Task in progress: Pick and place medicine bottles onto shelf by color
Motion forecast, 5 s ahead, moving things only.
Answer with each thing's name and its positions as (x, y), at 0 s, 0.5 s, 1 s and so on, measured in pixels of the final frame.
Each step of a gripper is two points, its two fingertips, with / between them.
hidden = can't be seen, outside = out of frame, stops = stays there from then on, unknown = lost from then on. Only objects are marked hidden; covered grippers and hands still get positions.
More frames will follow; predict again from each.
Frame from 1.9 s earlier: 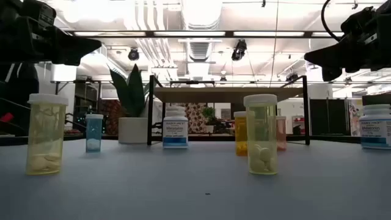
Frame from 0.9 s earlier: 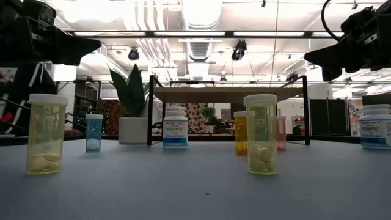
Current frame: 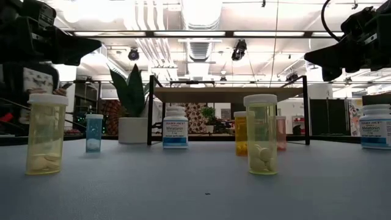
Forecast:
robot's left gripper: (101, 51)/(101, 51) (101, 51)/(101, 51) (101, 50)/(101, 50) (98, 23)/(98, 23) (94, 7)/(93, 7) outside outside outside outside outside outside
robot's right gripper: (304, 70)/(304, 70) (304, 70)/(304, 70) (302, 63)/(302, 63) (301, 51)/(301, 51) (298, 34)/(298, 34) (275, 23)/(275, 23) (244, 32)/(244, 33) (240, 38)/(235, 45) (235, 40)/(229, 52) (251, 98)/(244, 102) (244, 107)/(238, 110)

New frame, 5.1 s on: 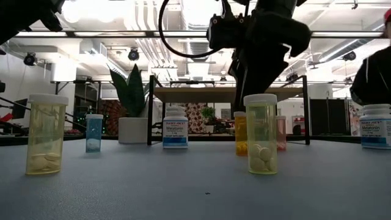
orange pill bottle: (244, 133) (244, 133) (243, 133) (217, 68) (211, 61) (209, 68) (208, 74) (208, 75) stops
robot's right gripper: (244, 110)/(239, 112) (245, 121)/(240, 121) (243, 118)/(240, 118) (220, 55)/(220, 60) (198, 36)/(200, 42) (207, 64)/(210, 66) (207, 65)/(209, 67) (206, 69)/(208, 71) (203, 67)/(207, 69) (222, 55)/(224, 57) (215, 76)/(215, 76)

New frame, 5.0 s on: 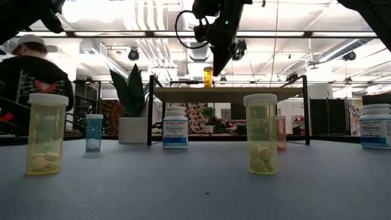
orange pill bottle: (208, 78) (204, 78) (195, 80) (178, 85) (174, 86) (173, 86) (174, 84) (176, 79) (197, 37) (223, 9) (223, 18)
robot's right gripper: (215, 76)/(215, 76) (216, 82)/(216, 82) (207, 88)/(207, 88) (198, 88)/(198, 88) (188, 75)/(189, 75) (172, 79)/(177, 80) (173, 88)/(177, 88) (179, 75)/(181, 76) (201, 39)/(201, 42) (220, 9)/(219, 14) (221, 24)/(221, 28)

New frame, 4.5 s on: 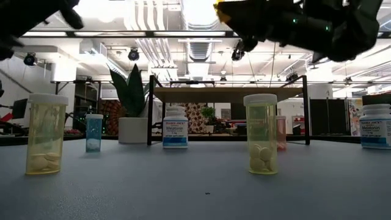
orange pill bottle: (223, 9) (223, 18) (223, 27) (224, 35) (224, 35) (224, 35) (224, 33) (224, 33) (224, 32) (214, 40) (203, 47)
robot's left gripper: outside outside (199, 24)/(201, 15) (211, 23)/(213, 13) (219, 31)/(221, 24) (218, 22)/(219, 19) (218, 23)/(220, 16) (219, 29)/(221, 22) (220, 26)/(221, 23) (218, 29)/(218, 27) (203, 50)/(204, 48)
robot's right gripper: (220, 9)/(219, 14) (221, 24)/(221, 28) (224, 35)/(224, 38) (223, 38)/(223, 41) (223, 39)/(223, 42) (223, 40)/(223, 42) (223, 39)/(223, 42) (223, 37)/(223, 40) (223, 37)/(223, 40) (223, 37)/(223, 44) (226, 41)/(225, 48)

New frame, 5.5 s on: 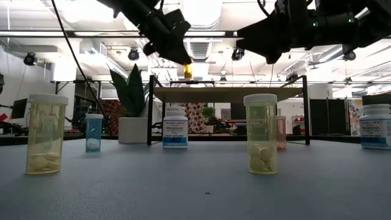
orange pill bottle: (188, 68) (186, 72) (185, 75) (185, 78) stops
robot's left gripper: (186, 64)/(189, 63) (183, 70)/(186, 69) (183, 76)/(186, 75) (173, 79)/(181, 76) (171, 45)/(176, 40) (166, 24)/(168, 21) (156, 18)/(157, 16) (156, 18)/(157, 16) (156, 18)/(157, 16) (157, 21)/(158, 18) (168, 28)/(168, 25)
robot's right gripper: (238, 34)/(237, 43) (239, 37)/(237, 46) (239, 38)/(237, 47) (239, 39)/(237, 48) (235, 36)/(234, 41) (195, 42)/(195, 42) (176, 57)/(176, 57) (177, 64)/(177, 64) (177, 65)/(177, 65) (182, 40)/(182, 40) (218, 29)/(218, 29)

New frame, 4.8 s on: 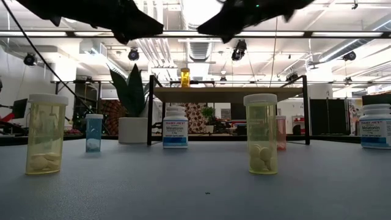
white melatonin bottle: (175, 128) (175, 128) (175, 128) (175, 128) (175, 128) (175, 128) (191, 110) (212, 71) (222, 49) (221, 61) (220, 73)
robot's left gripper: (162, 30)/(162, 27) (178, 25)/(178, 21) (181, 43)/(180, 37) (175, 79)/(177, 76) (177, 104)/(180, 108) (177, 114)/(179, 117) (182, 109)/(184, 109) (218, 50)/(220, 47) (218, 40)/(220, 39) (222, 58)/(225, 58) (220, 64)/(223, 64)
robot's right gripper: (199, 30)/(199, 30) (245, 42)/(245, 42) (250, 62)/(250, 63) (245, 67)/(240, 70) (247, 69)/(241, 74) (247, 70)/(242, 75) (252, 71)/(245, 76) (275, 48)/(262, 57) (277, 47)/(264, 56) (277, 42)/(263, 52) (277, 42)/(263, 53)

